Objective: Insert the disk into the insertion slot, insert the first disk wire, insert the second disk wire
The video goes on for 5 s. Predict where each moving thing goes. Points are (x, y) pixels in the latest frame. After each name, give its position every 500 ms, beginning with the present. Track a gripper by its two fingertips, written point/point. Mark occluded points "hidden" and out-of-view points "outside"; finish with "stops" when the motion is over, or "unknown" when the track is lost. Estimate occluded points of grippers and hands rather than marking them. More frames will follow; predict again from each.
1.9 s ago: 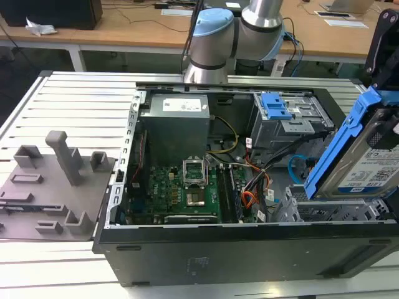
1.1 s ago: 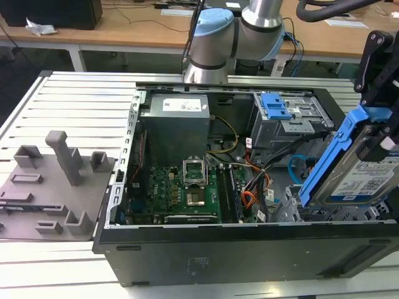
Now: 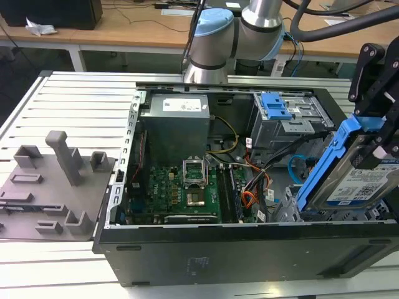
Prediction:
hard disk in blue caddy: (365, 167) (363, 169) (361, 168) (359, 165) (355, 159) (353, 158) (351, 159) (352, 157) (355, 153) (355, 155) (354, 158)
gripper: (352, 143)/(364, 160) (350, 146)/(361, 163) (349, 146)/(360, 163) (345, 140)/(356, 156) (341, 134)/(351, 149) (340, 137)/(350, 152) (339, 139)/(349, 154) (341, 135)/(351, 150) (344, 132)/(354, 147) (348, 133)/(358, 148) (345, 137)/(355, 153)

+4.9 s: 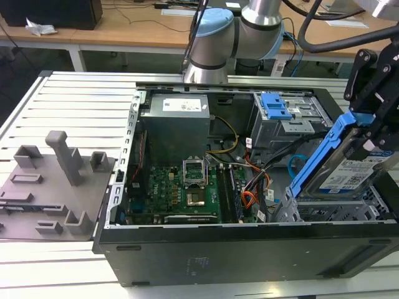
hard disk in blue caddy: (354, 158) (352, 162) (349, 166) (347, 170) (336, 184) (311, 213) stops
gripper: (346, 136)/(356, 151) (342, 141)/(351, 156) (337, 148)/(346, 163) (334, 152)/(343, 167) (333, 153)/(342, 168) (332, 151)/(343, 171) (333, 153)/(342, 170) (337, 161)/(337, 162) (337, 161)/(337, 162) (343, 160)/(343, 161) (346, 162)/(346, 162)

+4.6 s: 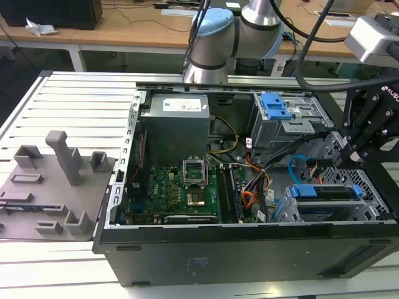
gripper: (344, 160)/(345, 161) (345, 162)/(346, 162) (343, 165)/(343, 166) (340, 170)/(340, 170) (340, 171)/(341, 172) (342, 171)/(342, 172) (342, 171)/(342, 172) (342, 171)/(342, 172) (344, 171)/(344, 172) (343, 169)/(344, 170) (341, 165)/(341, 165)

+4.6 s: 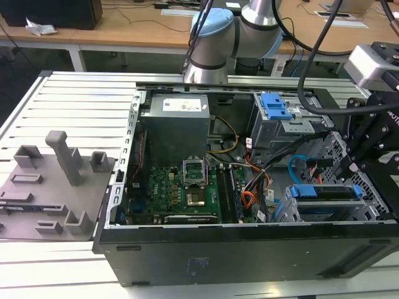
gripper: (343, 169)/(344, 170) (339, 162)/(339, 163) (336, 158)/(337, 158) (333, 152)/(340, 163) (331, 148)/(338, 161) (327, 142)/(334, 154) (325, 141)/(332, 153) (324, 142)/(331, 154) (323, 144)/(330, 156) stops

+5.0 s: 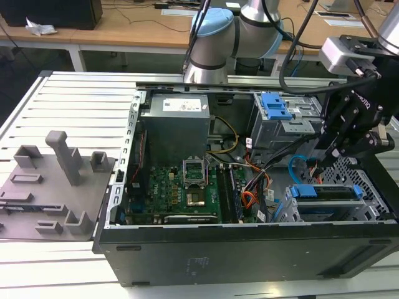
red-orange power wire with black connector: (319, 169) (319, 169) (319, 169) (318, 169) (318, 168) (317, 168) (318, 168) (318, 171) (320, 173) (321, 174) (322, 176)
gripper: (322, 146)/(329, 158) (322, 147)/(328, 159) (321, 149)/(327, 161) (320, 150)/(327, 162) (321, 152)/(326, 161) (322, 155)/(324, 158) (323, 156)/(324, 159) (324, 159)/(326, 162) (327, 163)/(328, 165) (328, 165)/(330, 168) (330, 169)/(332, 172)

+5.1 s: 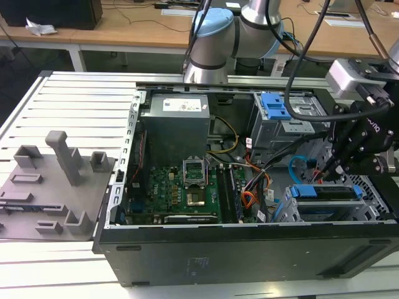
gripper: (331, 170)/(332, 173) (333, 173)/(334, 176) (333, 174)/(335, 178) (338, 175)/(340, 178) (339, 176)/(341, 179) (338, 177)/(340, 180) (338, 178)/(340, 181) (338, 179)/(340, 182) (338, 179)/(340, 182) (340, 174)/(344, 181) (346, 166)/(350, 173)

